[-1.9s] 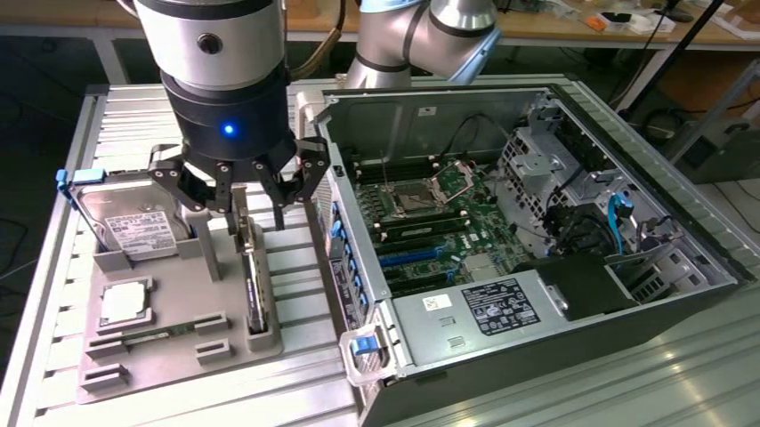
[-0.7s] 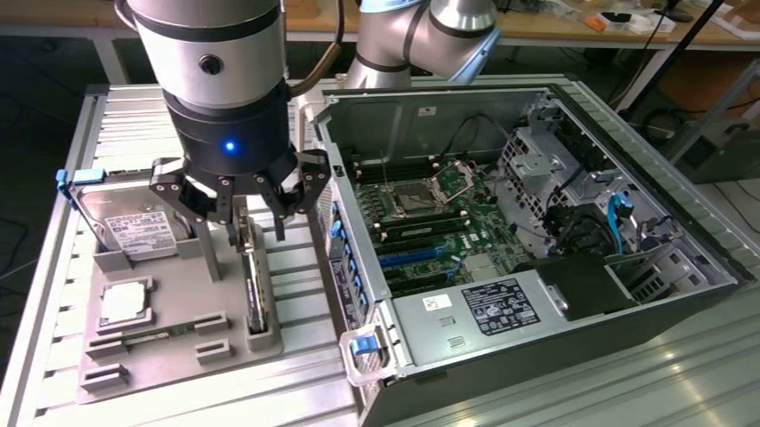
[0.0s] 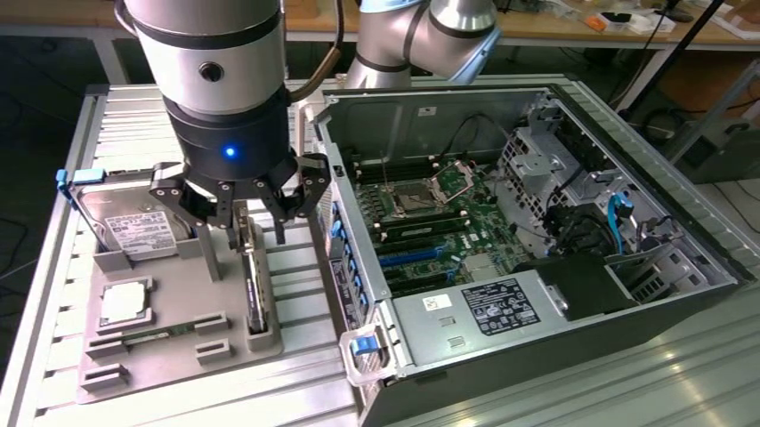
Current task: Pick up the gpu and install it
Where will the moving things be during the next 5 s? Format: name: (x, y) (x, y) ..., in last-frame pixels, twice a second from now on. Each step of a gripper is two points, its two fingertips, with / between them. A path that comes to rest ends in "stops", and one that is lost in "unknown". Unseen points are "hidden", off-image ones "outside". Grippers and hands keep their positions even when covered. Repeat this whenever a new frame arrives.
gripper: (279, 236)/(238, 240) (279, 240)/(238, 245) (278, 246)/(237, 250) (276, 252)/(236, 257) (274, 257)/(235, 262) (273, 263)/(233, 268) (271, 266)/(232, 271) stops

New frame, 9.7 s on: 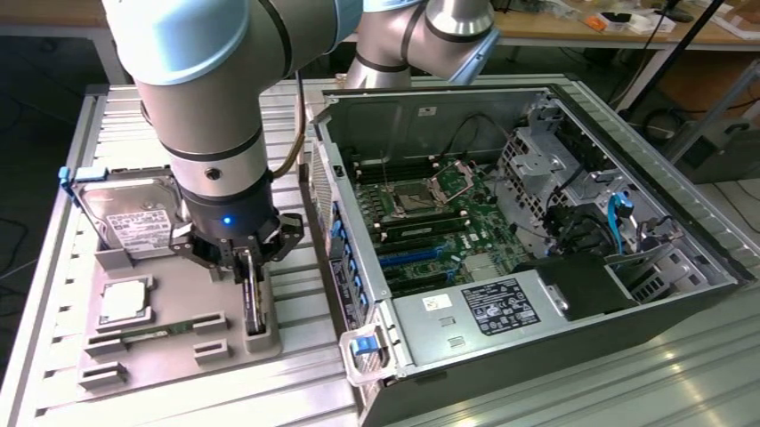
graphics card: (252, 283) (252, 283) (252, 283) (252, 283) (252, 283) (252, 282) (251, 279) (250, 276) (250, 272) (249, 269) (248, 265)
gripper: (260, 274)/(245, 276) (260, 274)/(245, 276) (260, 274)/(245, 276) (260, 274)/(245, 276) (260, 274)/(245, 275) (260, 273)/(245, 275) (260, 271)/(244, 273) (259, 267)/(244, 269) (258, 262)/(243, 264) (257, 257)/(241, 259) (257, 251)/(240, 253)

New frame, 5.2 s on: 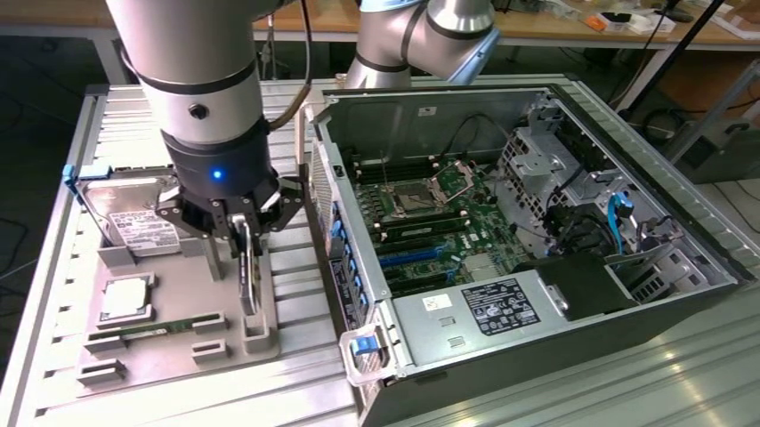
graphics card: (248, 263) (247, 259) (247, 254) (246, 250) (245, 247) (245, 244) (244, 243) (244, 241) (243, 240) (242, 232) (240, 224)
gripper: (256, 249)/(240, 251) (256, 244)/(239, 246) (255, 239)/(238, 241) (254, 234)/(237, 236) (253, 229)/(236, 231) (253, 227)/(235, 229) (253, 227)/(235, 229) (253, 227)/(235, 229) (252, 223)/(234, 224) (251, 217)/(233, 219) (250, 208)/(231, 210)

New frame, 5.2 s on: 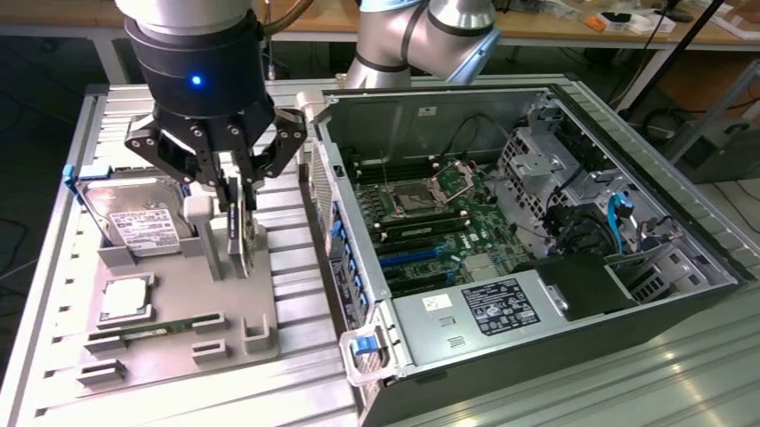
graphics card: (240, 221) (239, 215) (237, 209) (237, 204) (236, 198) (235, 193) (234, 188) (233, 183) (232, 180) (232, 177) (231, 172)
gripper: (249, 203)/(230, 205) (247, 195)/(228, 197) (246, 190)/(226, 191) (245, 184)/(225, 186) (244, 179)/(224, 180) (243, 173)/(222, 175) (242, 168)/(221, 170) (241, 163)/(220, 165) (241, 159)/(219, 161) (240, 156)/(218, 158) (240, 153)/(217, 154)

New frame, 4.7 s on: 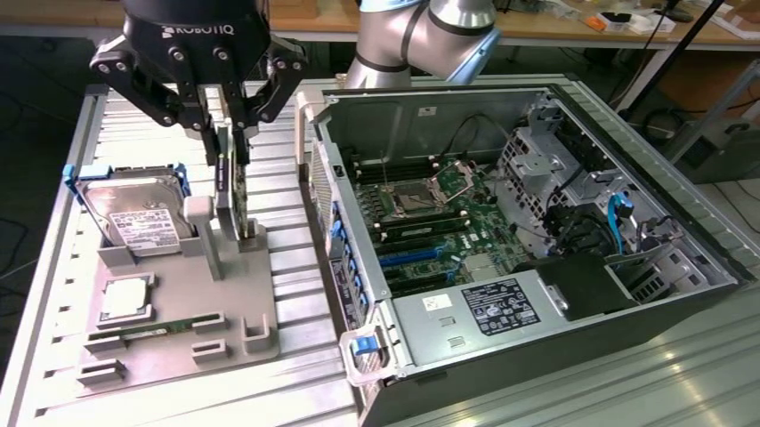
graphics card: (232, 176) (230, 170) (229, 166) (228, 164) (228, 164) (229, 164) (235, 163) (249, 160) (265, 156) (277, 154) (291, 152)
gripper: (240, 155)/(218, 156) (239, 150)/(217, 151) (238, 144)/(216, 146) (238, 141)/(215, 143) (238, 141)/(215, 143) (238, 141)/(215, 143) (244, 141)/(221, 142) (258, 138)/(235, 140) (275, 136)/(253, 137) (287, 134)/(266, 135) (299, 132)/(278, 133)

